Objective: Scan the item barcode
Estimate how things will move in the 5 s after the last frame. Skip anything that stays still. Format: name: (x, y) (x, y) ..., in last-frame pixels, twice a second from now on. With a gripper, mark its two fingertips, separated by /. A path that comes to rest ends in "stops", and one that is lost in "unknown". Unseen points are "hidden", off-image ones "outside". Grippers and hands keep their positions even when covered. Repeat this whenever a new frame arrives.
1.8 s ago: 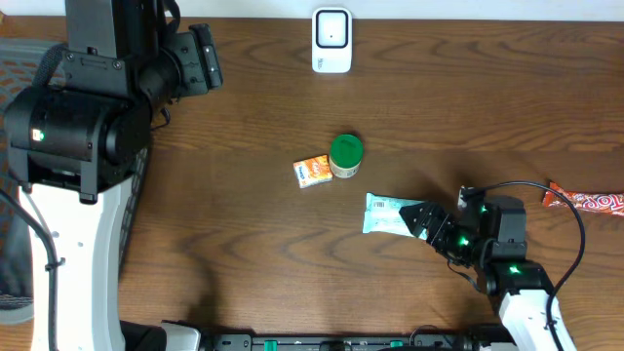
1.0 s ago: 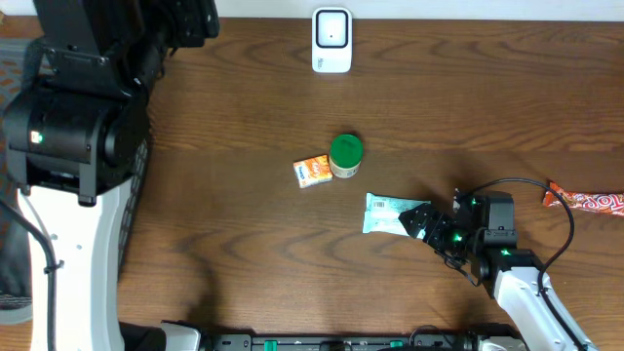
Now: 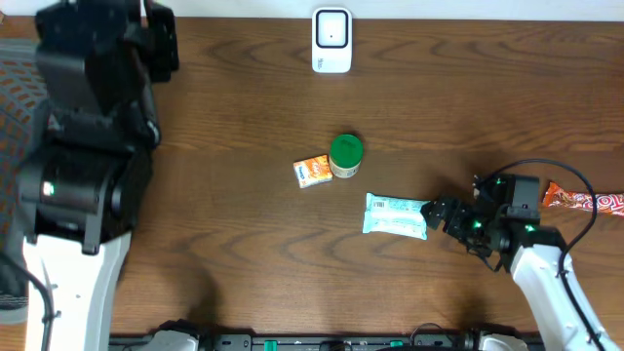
light teal wipes packet: (396, 215) (396, 215) (396, 215) (395, 217) (393, 222) (393, 220) (389, 190) (387, 161) (387, 131) (387, 101) (398, 40)
robot's left gripper: (70, 9)/(142, 6) (53, 28)/(128, 22) (62, 31)/(135, 26) (62, 31)/(134, 25) (61, 31)/(134, 25) (34, 41)/(113, 31) (35, 42)/(114, 32) (45, 38)/(122, 30) (57, 34)/(131, 27) stops
robot's right gripper: (423, 208)/(458, 228) (416, 206)/(451, 221) (410, 199)/(443, 208) (394, 203)/(421, 197) (396, 224)/(414, 216) (406, 225)/(406, 225) (411, 198)/(411, 198) (400, 160)/(401, 160) (404, 156)/(404, 155) (412, 102)/(412, 102) (408, 42)/(408, 42)

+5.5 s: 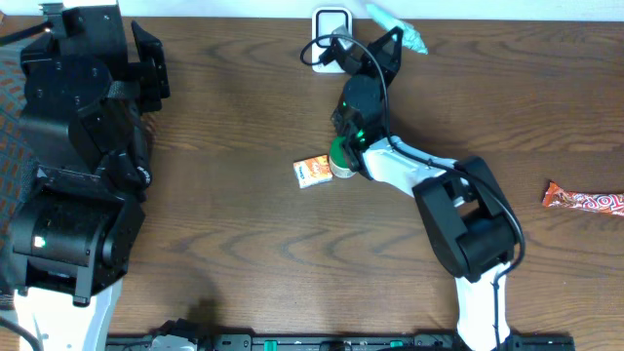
light teal wipes packet: (397, 28) (374, 26) (352, 23) (355, 28) (365, 35) (361, 49) (365, 57) (369, 66) stops
robot's left gripper: (58, 34)/(131, 28) (65, 35)/(137, 30) (77, 37)/(146, 34) (82, 41)/(149, 39) (99, 40)/(162, 41) (100, 43)/(162, 44) stops
robot's right gripper: (396, 32)/(396, 32) (359, 34)/(359, 34) (348, 25)/(348, 25) (376, 16)/(376, 16) (357, 35)/(357, 35) (344, 56)/(344, 56) (333, 52)/(333, 52) (353, 64)/(370, 34) (348, 40)/(393, 47) (356, 53)/(389, 78) (361, 59)/(394, 82)

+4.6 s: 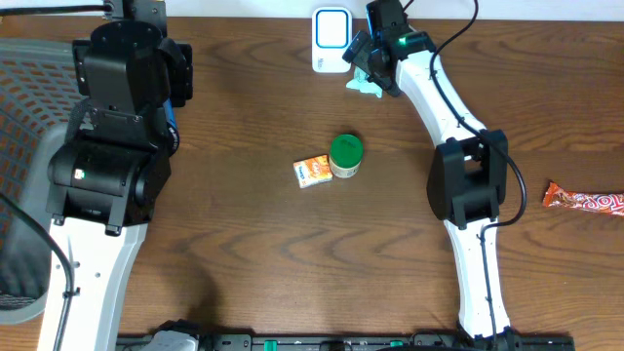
light teal wipes packet: (370, 70) (370, 70) (371, 70) (378, 62) (370, 22) (348, 27) (344, 43) (431, 100) (588, 160) (591, 175) (594, 190)
robot's left gripper: (100, 43)/(162, 44) (100, 44)/(163, 46) (100, 44)/(163, 46) (100, 44)/(163, 45) (100, 40)/(162, 40) (103, 42)/(165, 43) (103, 44)/(166, 45) (99, 38)/(163, 37) (65, 52)/(139, 47) (59, 55)/(134, 49) (58, 51)/(134, 45)
robot's right gripper: (355, 53)/(387, 78) (362, 59)/(396, 80) (365, 74)/(389, 83) (384, 80)/(392, 83) (356, 24)/(367, 25) (326, 59)/(335, 59) (340, 59)/(347, 60) (454, 94)/(463, 95) (595, 164)/(609, 172) (563, 136)/(603, 168) (344, 108)/(386, 104)

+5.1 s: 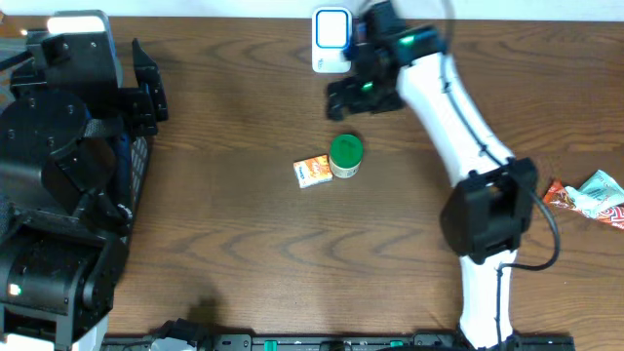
white jar with green lid: (345, 156) (345, 156) (346, 156) (345, 144) (341, 136) (335, 169) (347, 127) (362, 57) hidden hidden hidden
robot's left gripper: (58, 51)/(134, 45) (57, 51)/(133, 46) (57, 51)/(133, 46) (57, 52)/(133, 46) (57, 52)/(133, 46) (63, 53)/(137, 45) (66, 52)/(140, 45) (75, 53)/(148, 47) (92, 53)/(160, 49) (111, 48)/(175, 46) (111, 46)/(175, 48)
robot's right gripper: (323, 115)/(364, 107) (323, 150)/(363, 138) (332, 172)/(365, 161) (333, 163)/(359, 154) (317, 139)/(346, 137) (315, 181)/(344, 185) (317, 151)/(345, 156) (341, 18)/(373, 21) (321, 15)/(351, 16) (324, 21)/(352, 23) (324, 30)/(351, 31)

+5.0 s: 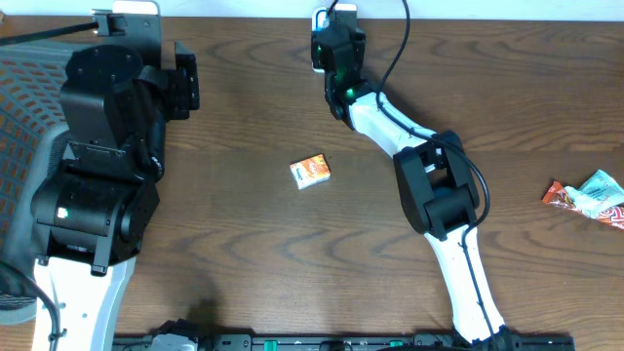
white jar with green lid: hidden hidden (567, 124) (569, 135) (570, 146) stops
small orange tissue pack: (310, 172) (310, 172) (310, 172) (310, 172) (310, 172) (310, 172) (310, 172) (318, 178) hidden (338, 168) (338, 168)
robot's left gripper: (111, 46)/(175, 48) (110, 42)/(175, 44) (125, 38)/(188, 40) stops
robot's right gripper: (324, 30)/(351, 31) (429, 52)/(463, 55) (551, 118)/(578, 135) (552, 145)/(578, 166) (608, 40)/outside (381, 84)/(413, 89) (272, 144)/(280, 141) (292, 179)/(292, 179) (350, 187)/(350, 187) (314, 149)/(360, 138) (317, 171)/(358, 160)

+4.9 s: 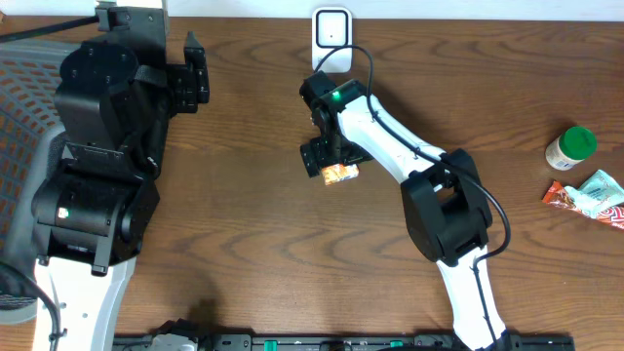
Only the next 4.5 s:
small orange tissue pack: (338, 168) (338, 168) (342, 171) (347, 167) (350, 168) (340, 170) (335, 150) hidden hidden hidden
robot's left gripper: (125, 34)/(189, 36) (125, 34)/(189, 37) (125, 35)/(189, 37) (126, 36)/(189, 38) (126, 36)/(189, 38) (126, 36)/(189, 38) (126, 36)/(189, 38) (128, 39)/(191, 41) (144, 38)/(203, 42) (160, 41)/(214, 48)
robot's right gripper: (315, 171)/(356, 160) (318, 171)/(359, 159) (325, 175)/(350, 167) (328, 165)/(354, 160) (333, 172)/(358, 175) (323, 174)/(347, 178) (319, 132)/(337, 136) (335, 28)/(358, 29) (326, 4)/(345, 2) (322, 17)/(339, 16)

